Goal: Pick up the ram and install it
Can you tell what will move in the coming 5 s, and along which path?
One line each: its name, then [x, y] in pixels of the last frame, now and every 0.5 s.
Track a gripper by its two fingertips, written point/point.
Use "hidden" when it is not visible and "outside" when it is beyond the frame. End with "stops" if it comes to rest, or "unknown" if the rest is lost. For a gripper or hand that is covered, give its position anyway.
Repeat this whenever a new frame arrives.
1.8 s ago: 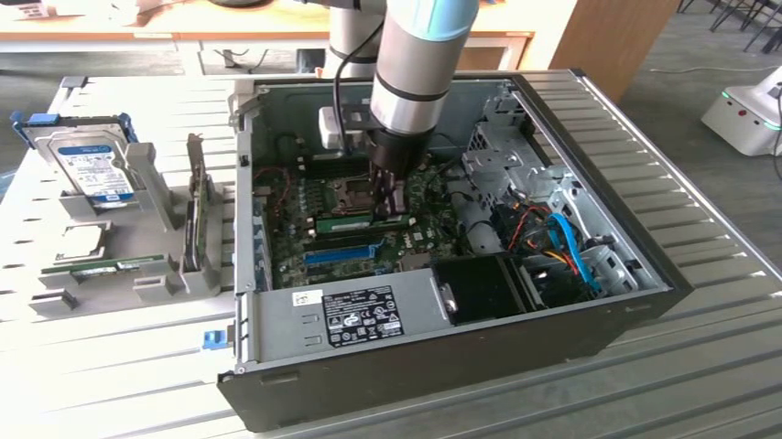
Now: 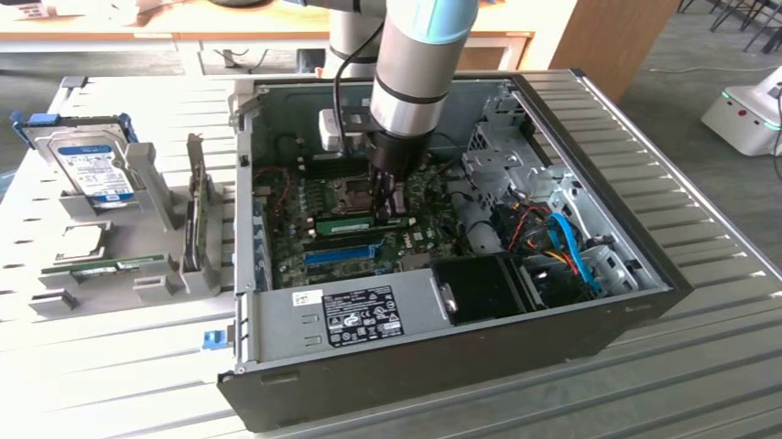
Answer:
black robot gripper: [375, 227]/[375, 216] [375, 222]/[375, 211] [376, 217]/[376, 206] [376, 212]/[376, 201] [376, 207]/[376, 196] [377, 201]/[377, 190] [378, 195]/[378, 184] [379, 188]/[379, 177] [380, 182]/[380, 171] [381, 175]/[381, 164] [381, 167]/[381, 156]

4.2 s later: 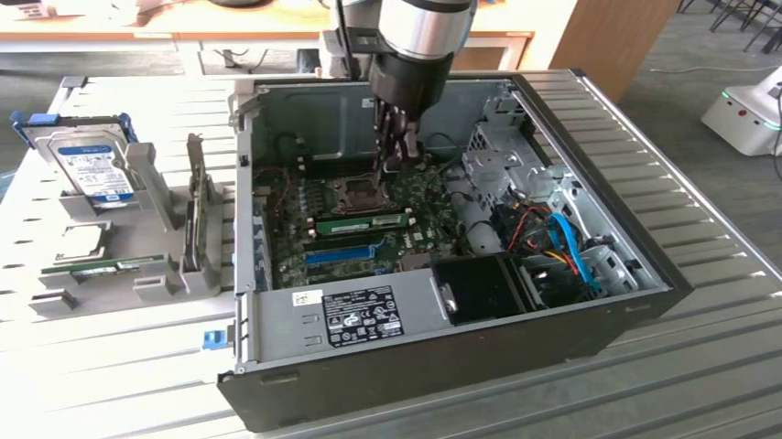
black robot gripper: [380, 179]/[380, 168] [381, 171]/[381, 160] [382, 164]/[382, 153] [382, 157]/[382, 146] stops

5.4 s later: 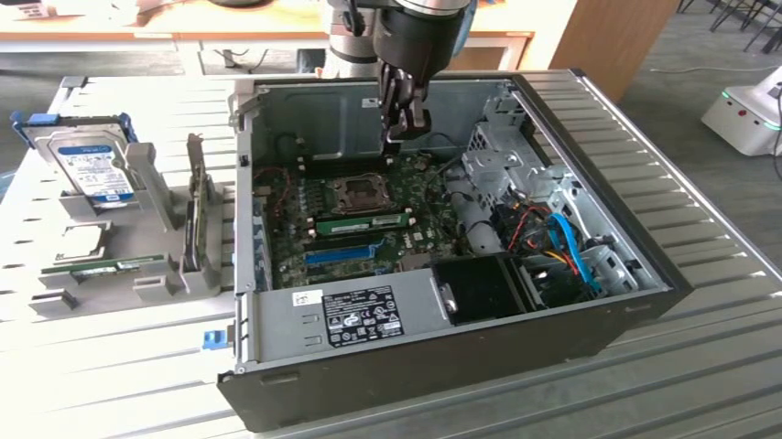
black robot gripper: [384, 151]/[384, 149] [387, 151]/[387, 149] [394, 151]/[394, 149] [403, 150]/[403, 148] [411, 149]/[411, 147] [415, 149]/[415, 147] [415, 150]/[415, 148] [414, 153]/[414, 151] [413, 156]/[413, 154] [412, 161]/[412, 158] [411, 165]/[411, 162]

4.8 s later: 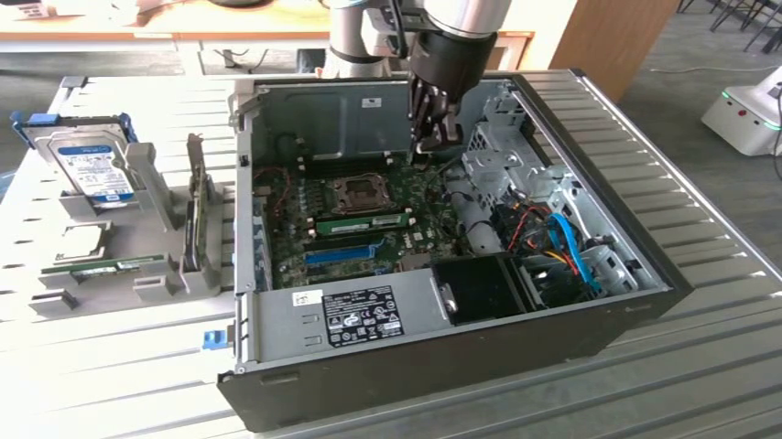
black robot gripper: [412, 163]/[412, 161] [411, 166]/[411, 164] [410, 169]/[410, 167] [410, 172]/[410, 169] [410, 174]/[410, 172] [409, 177]/[409, 175] [408, 180]/[408, 178] [407, 183]/[407, 181] [407, 185]/[407, 183] stops

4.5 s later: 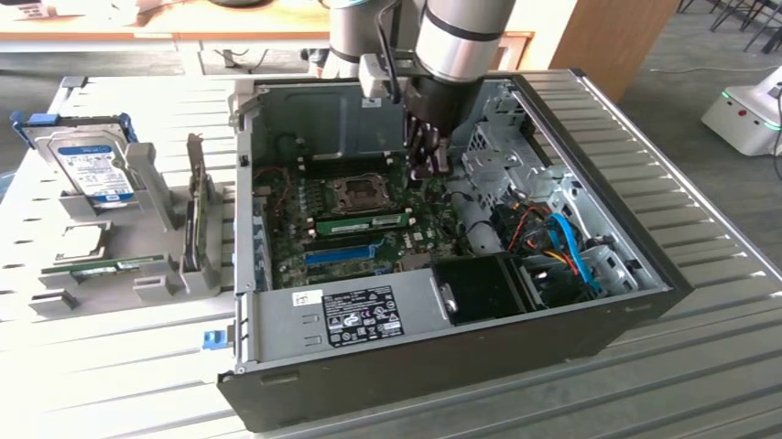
black robot gripper: [407, 188]/[407, 185] [406, 191]/[406, 189] [406, 194]/[406, 192] [405, 197]/[405, 195] [404, 200]/[404, 198] [404, 202]/[404, 200] [404, 204]/[404, 202] [403, 206]/[403, 204] stops

